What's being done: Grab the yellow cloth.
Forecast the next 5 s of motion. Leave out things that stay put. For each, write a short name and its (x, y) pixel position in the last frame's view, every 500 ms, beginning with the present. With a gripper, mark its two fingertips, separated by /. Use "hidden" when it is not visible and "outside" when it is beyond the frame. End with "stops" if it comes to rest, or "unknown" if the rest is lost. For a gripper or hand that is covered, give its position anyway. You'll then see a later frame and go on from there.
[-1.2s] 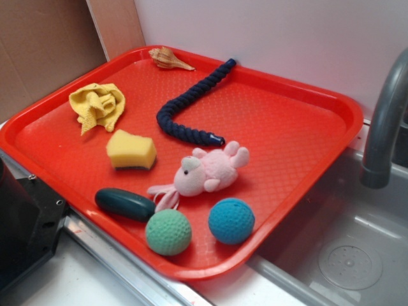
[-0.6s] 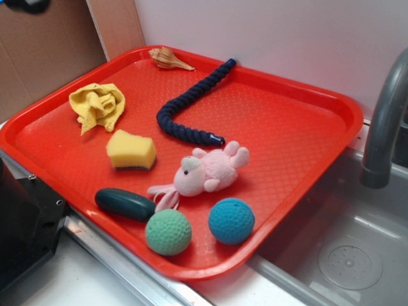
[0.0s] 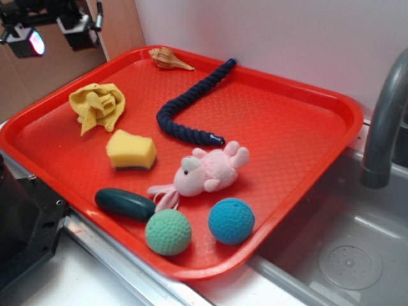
yellow cloth: (98, 106) (96, 107) (87, 110) (80, 113) (80, 113) (80, 113) (80, 116) (79, 119) (73, 83) (65, 36) (61, 8)
robot's right gripper: (50, 54)/(93, 48) (78, 102)/(119, 99) (72, 105)/(101, 106) (57, 42)/(70, 43) (46, 27)/(71, 27) (50, 80)/(93, 79) (62, 121)/(102, 120) (71, 122)/(100, 123) (78, 122)/(93, 123) (70, 70)/(81, 71) outside

